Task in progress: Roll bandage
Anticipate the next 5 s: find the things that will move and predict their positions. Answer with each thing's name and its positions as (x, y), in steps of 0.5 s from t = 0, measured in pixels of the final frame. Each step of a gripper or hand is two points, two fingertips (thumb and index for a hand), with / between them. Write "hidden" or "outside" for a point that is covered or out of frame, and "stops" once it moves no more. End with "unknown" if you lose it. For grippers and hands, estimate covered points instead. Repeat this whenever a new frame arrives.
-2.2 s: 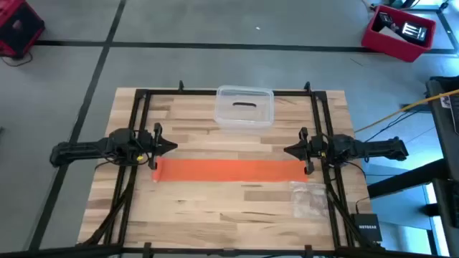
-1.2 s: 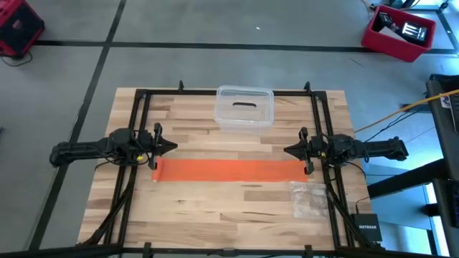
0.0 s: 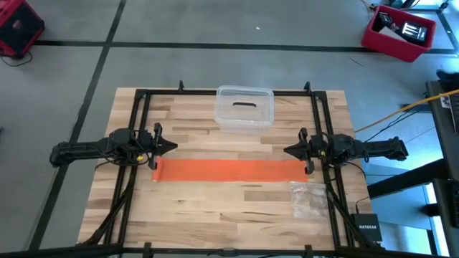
orange bandage: (229, 171) (229, 171) (229, 171) (229, 171) (229, 171) (237, 170) (242, 170) stops
robot's left gripper: (178, 147)/(178, 148) (178, 147)/(178, 148) (176, 143)/(176, 144) (169, 137)/(169, 137) (171, 146)/(171, 146) (171, 151)/(171, 151) (171, 152)/(171, 152) (170, 155)/(171, 156) (175, 162)/(178, 165) (178, 167)/(182, 170) (181, 166)/(185, 169)
robot's right gripper: (284, 151)/(283, 150) (285, 147)/(285, 146) (279, 138)/(279, 137) (230, 153)/(230, 152) (205, 168)/(205, 167) (223, 169)/(223, 168) (220, 168)/(220, 167) (193, 167)/(195, 158) (198, 168)/(199, 158) stops

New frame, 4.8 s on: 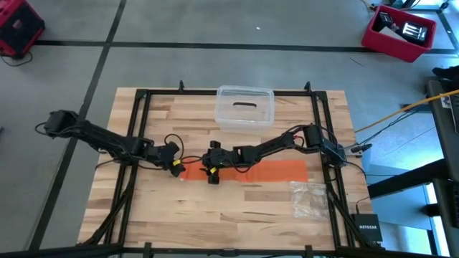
orange bandage: (243, 170) (244, 170) (244, 168) (241, 165) (234, 163) (212, 166) (202, 161) (206, 164) (224, 143) (229, 143) (232, 142)
robot's left gripper: (181, 166)/(185, 169) (183, 166)/(187, 169) (186, 166)/(187, 168) (186, 162)/(187, 164) (186, 140)/(186, 141) (163, 147)/(162, 149) (159, 155)/(157, 156) (174, 142)/(173, 144) (210, 106)/(211, 107) (219, 103)/(219, 105) (219, 105)/(220, 107)
robot's right gripper: (200, 168)/(201, 158) (200, 169)/(201, 159) (201, 170)/(202, 160) (218, 161)/(218, 150) (246, 141)/(247, 128) (266, 138)/(265, 124) (272, 135)/(270, 121) (263, 133)/(263, 119) (251, 133)/(254, 121) (226, 136)/(232, 124) (219, 124)/(225, 114)

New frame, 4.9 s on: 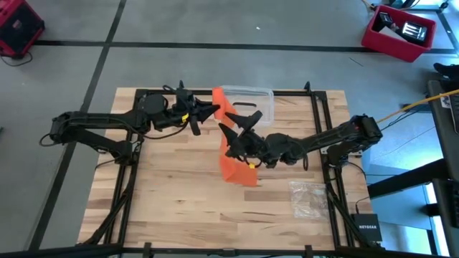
orange bandage: (232, 142) (231, 141) (227, 140) (228, 141) (229, 142) (230, 144) (232, 146) (233, 147) (232, 147) (233, 151) (234, 161)
robot's left gripper: (219, 105)/(220, 107) (220, 106)/(220, 107) (220, 109)/(221, 111) (220, 111)/(221, 113) (220, 110)/(221, 112) (222, 114)/(222, 116) (230, 121)/(230, 122) (231, 124)/(231, 126) (233, 128)/(233, 130) (230, 128)/(230, 131) (205, 123)/(205, 134)
robot's right gripper: (219, 124)/(225, 114) (221, 117)/(225, 111) (222, 112)/(222, 112) (224, 120)/(224, 120) (228, 128)/(228, 128) (228, 141)/(231, 135) (230, 131)/(236, 121) (231, 128)/(235, 122) (232, 126)/(232, 125) (236, 143)/(236, 143) (238, 163)/(238, 163)

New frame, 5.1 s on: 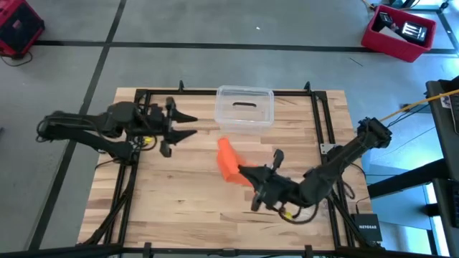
orange bandage: (235, 163) (233, 171) (234, 168) (232, 169) (231, 170) (229, 168) (227, 159) (220, 147) (213, 134) (211, 125) (222, 127)
robot's left gripper: (199, 121)/(199, 132) (206, 141)/(205, 150) (216, 142)/(215, 152) (215, 149)/(213, 159) (214, 153)/(212, 162) (213, 157)/(213, 158) (206, 145)/(206, 145) (196, 126)/(196, 127) (152, 86)/(152, 86) (196, 112)/(196, 113) (202, 103)/(202, 104)
robot's right gripper: (238, 169)/(238, 169) (241, 169)/(241, 169) (242, 161)/(242, 161) (244, 162)/(244, 162) (236, 160)/(236, 160) (233, 152)/(232, 150) (262, 153)/(261, 143) (256, 166)/(257, 158) (269, 157)/(270, 148) (245, 155)/(248, 140) (230, 161)/(232, 146)

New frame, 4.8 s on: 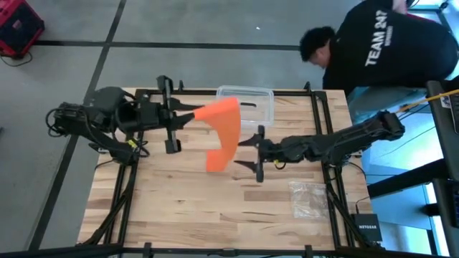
orange bandage: (222, 128) (222, 125) (222, 126) (231, 141) (240, 157) (248, 168) (251, 159) (246, 132) (238, 139) (232, 155) (229, 167)
clear plastic bag: hidden hidden hidden hidden hidden (404, 68) (396, 75) (398, 74) (382, 78) (368, 85) (351, 95)
hand on the left: outside outside outside outside outside (402, 52)/(397, 55) (393, 61)/(388, 64) (401, 61)/(396, 65) (393, 61)/(388, 64) (379, 66)/(373, 69) (360, 76)/(354, 80)
hand on the right: outside outside (339, 87)/(342, 92) (366, 76)/(367, 81) (394, 64)/(392, 69) (413, 57)/(410, 62) (403, 63)/(400, 68) (405, 61)/(401, 68) (399, 64)/(394, 70) (393, 72)/(389, 79) (404, 78)/(401, 86)
robot's left gripper: (204, 110)/(204, 111) (202, 104)/(203, 105) (202, 103)/(202, 105) (199, 83)/(200, 84) (209, 101)/(209, 101) (222, 126)/(222, 126) (230, 153)/(230, 153) (231, 175)/(231, 175) (225, 196)/(225, 197) (221, 207)/(221, 207) (219, 205)/(219, 206)
robot's right gripper: (233, 161)/(235, 146) (225, 149)/(229, 136) (226, 157)/(226, 156) (232, 183)/(232, 183) (245, 206)/(245, 206) (251, 197)/(251, 197) (254, 146)/(254, 145) (252, 80)/(252, 80) (237, 74)/(237, 73) (226, 111)/(228, 101) (225, 133)/(227, 119)

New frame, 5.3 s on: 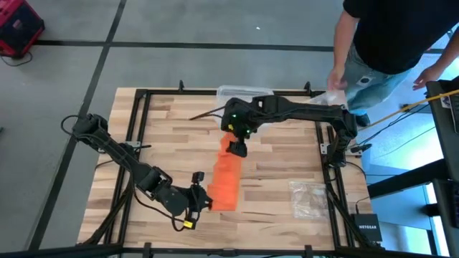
orange bandage: (227, 173) (217, 186) (225, 183) (225, 165) (226, 160) (226, 159) (227, 152) (227, 147) (227, 143) (230, 143) (235, 151)
clear plastic bag: (325, 105) (288, 130) stops
hand on the left: (340, 87)/(333, 92) (347, 77)/(342, 79) (351, 81)/(345, 83) (377, 69)/(370, 71) outside outside outside outside outside outside outside
hand on the right: (416, 81)/(413, 89) (428, 64)/(424, 70) (425, 64)/(422, 72) (436, 54)/(435, 60) (411, 79)/(413, 86) (419, 91)/(413, 96) outside outside outside outside outside
robot's left gripper: (216, 203)/(216, 204) (216, 204)/(216, 205) (216, 173)/(216, 174) (212, 146)/(212, 147) (215, 141)/(215, 142) (214, 140)/(214, 141) (212, 133)/(213, 134) (201, 111)/(201, 112) (199, 95)/(199, 95) (205, 103)/(205, 103) (209, 128)/(209, 128)
robot's right gripper: (227, 149)/(228, 136) (232, 146)/(235, 133) (255, 146)/(256, 128) (253, 156)/(253, 138) (237, 157)/(238, 140) (227, 156)/(227, 149) (226, 157)/(226, 155) (227, 165)/(227, 165) (228, 180)/(228, 180) (233, 190)/(233, 189) (238, 162)/(238, 161)

